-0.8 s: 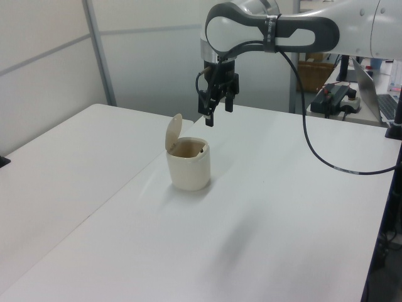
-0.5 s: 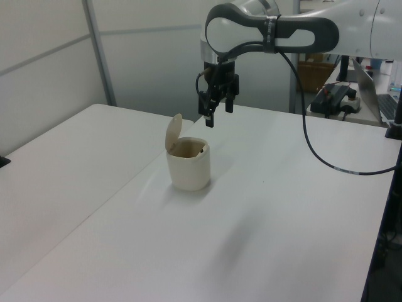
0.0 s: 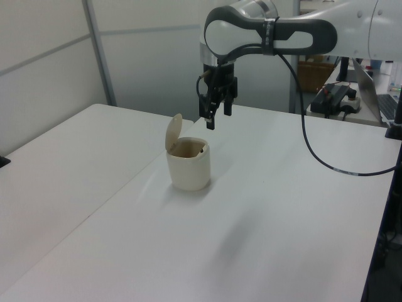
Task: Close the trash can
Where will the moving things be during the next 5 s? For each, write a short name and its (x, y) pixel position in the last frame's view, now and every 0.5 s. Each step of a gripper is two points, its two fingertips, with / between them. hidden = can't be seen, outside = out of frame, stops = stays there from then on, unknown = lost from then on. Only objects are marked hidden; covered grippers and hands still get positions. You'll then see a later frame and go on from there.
cream trash can lid: (173, 133) (173, 133) (173, 133) (173, 133) (173, 133) (177, 133) (182, 138) (185, 144) (187, 147) stops
gripper: (227, 115)/(211, 128) (190, 129)/(182, 136) (165, 112)/(158, 117) (165, 105)/(164, 106) (173, 109)/(173, 109) (176, 118)/(176, 118) (189, 128)/(189, 128) (195, 138)/(195, 139) (198, 146)/(198, 146) (198, 147)/(198, 147) (189, 139)/(189, 139)

